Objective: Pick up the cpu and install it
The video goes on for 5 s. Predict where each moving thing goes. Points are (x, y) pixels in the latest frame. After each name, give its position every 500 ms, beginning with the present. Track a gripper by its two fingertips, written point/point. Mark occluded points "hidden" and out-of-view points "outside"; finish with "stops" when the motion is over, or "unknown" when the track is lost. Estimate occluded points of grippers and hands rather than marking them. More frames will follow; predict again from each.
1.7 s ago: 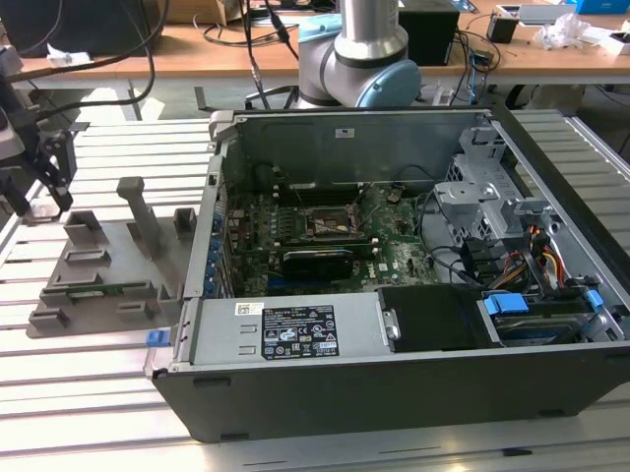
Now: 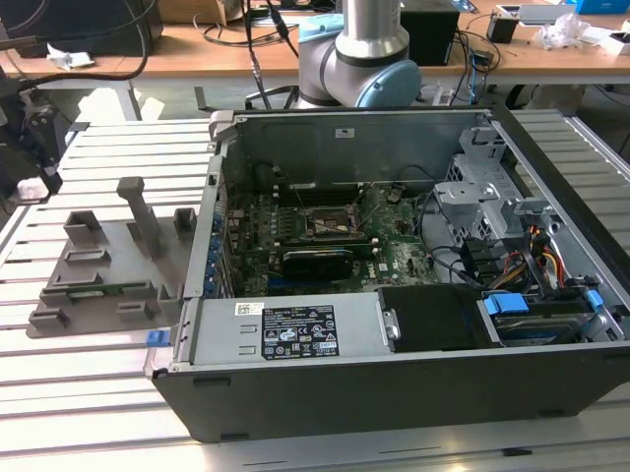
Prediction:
square silver CPU: (30, 190) (26, 186) (15, 170) (7, 157) (4, 152) (2, 147) (1, 142) (0, 137) (0, 132) (0, 124) (0, 118)
gripper: (57, 187)/(18, 191) (54, 182)/(15, 186) (42, 162)/(1, 166) (37, 154)/outside (34, 149)/outside (32, 145)/outside (28, 139)/outside (25, 134)/outside (22, 129)/outside (18, 121)/outside (14, 111)/outside

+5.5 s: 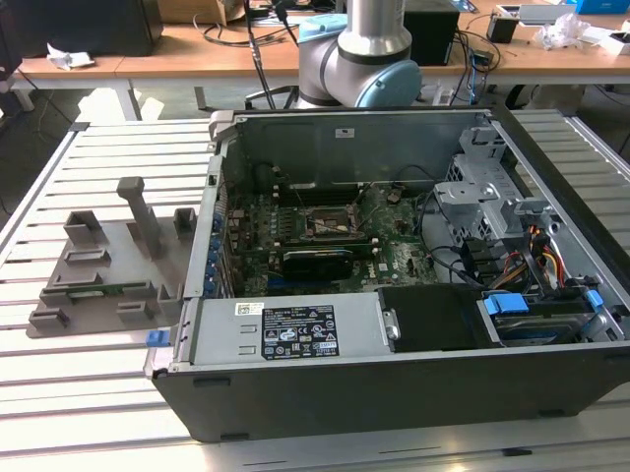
square silver CPU: (0, 115) (0, 114) (5, 114) (16, 113) (27, 113) (39, 112) (51, 112) (67, 111) (79, 110) (96, 110) (110, 110)
gripper: (14, 110)/outside (19, 110)/outside (31, 110)/outside (47, 110)/(2, 113) (59, 109)/(14, 113) (70, 109)/(25, 113) (81, 109)/(37, 112) (93, 109)/(49, 112) (110, 109)/(66, 112) (124, 108)/(80, 112) (141, 108)/(97, 111)

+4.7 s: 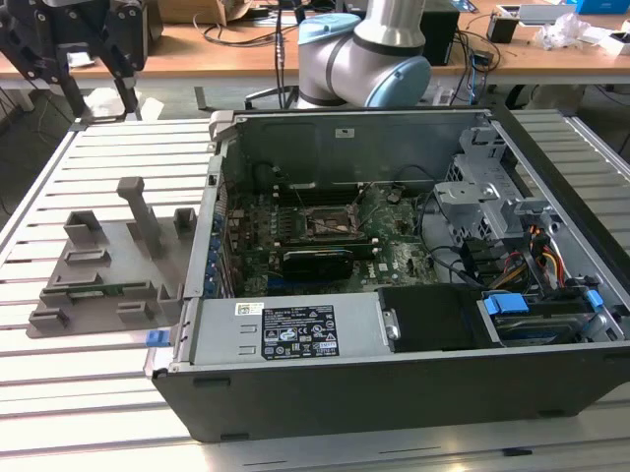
square silver CPU: (103, 110) (115, 110) (127, 109) (139, 108) (151, 108) (163, 107) (174, 107) (183, 106) (195, 105) (206, 105) (215, 105)
gripper: (133, 108)/(89, 111) (146, 108)/(102, 111) (157, 107)/(114, 111) (171, 107)/(128, 110) (181, 107)/(138, 110) (191, 107)/(149, 110) (203, 106)/(160, 110) (212, 106)/(170, 109) (223, 106)/(181, 109) (234, 106)/(192, 109) (242, 106)/(201, 109)

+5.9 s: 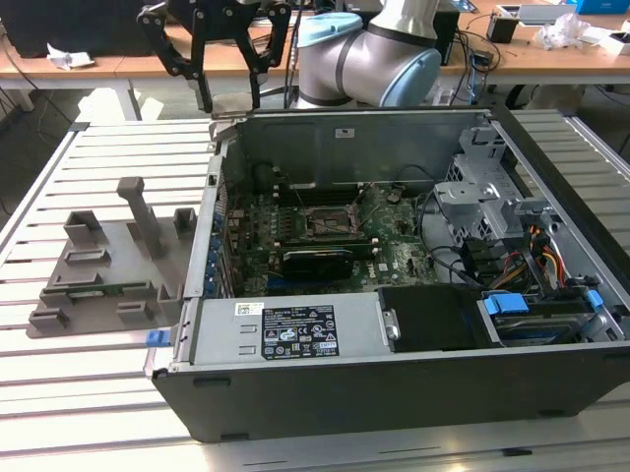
square silver CPU: (232, 105) (239, 107) (247, 108) (255, 110) (263, 112) (269, 113) (275, 115) (280, 117) (285, 119) (289, 121) (295, 123)
gripper: (259, 106)/(217, 109) (267, 108)/(226, 111) (274, 112)/(233, 115) (281, 112)/(241, 116) (288, 113)/(249, 116) (295, 114)/(256, 117) (300, 116)/(262, 119) (305, 118)/(267, 121) (310, 120)/(272, 123) (314, 122)/(277, 125) (319, 124)/(282, 127)

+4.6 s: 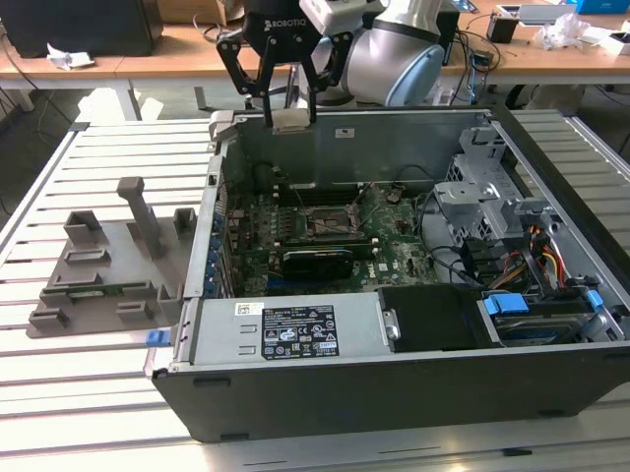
square silver CPU: (290, 121) (296, 123) (301, 125) (306, 128) (313, 130) (316, 133) (319, 134) (323, 136) (328, 139) (332, 141) (335, 144)
gripper: (316, 122)/(278, 125) (320, 125)/(283, 128) (325, 127)/(288, 130) (330, 130)/(293, 133) (335, 132)/(299, 135) (339, 135)/(304, 137) (342, 136)/(307, 139) (346, 139)/(311, 142) (350, 141)/(315, 144) (354, 143)/(319, 146) (358, 145)/(323, 148)

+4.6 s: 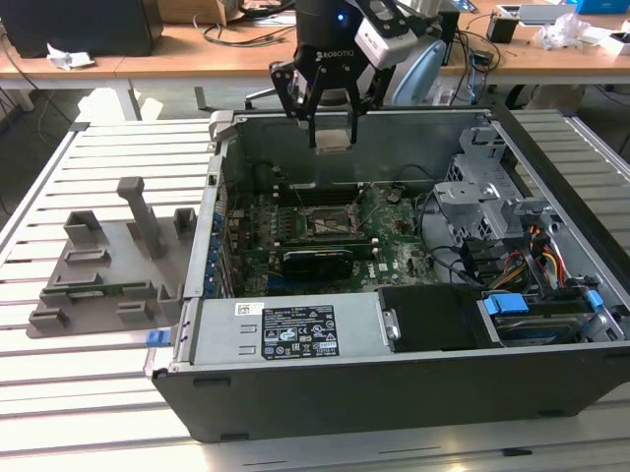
square silver CPU: (333, 142) (335, 144) (338, 147) (340, 151) (339, 156) (338, 161) (338, 164) (337, 168) (337, 172) (336, 177) (336, 180)
gripper: (354, 144)/(320, 146) (359, 145)/(324, 148) (361, 147)/(327, 150) (360, 154)/(327, 157) (359, 159)/(326, 162) (358, 163)/(326, 166) (358, 167)/(326, 170) (357, 170)/(325, 173) (356, 175)/(325, 177) (356, 178)/(325, 181) (355, 181)/(324, 184)

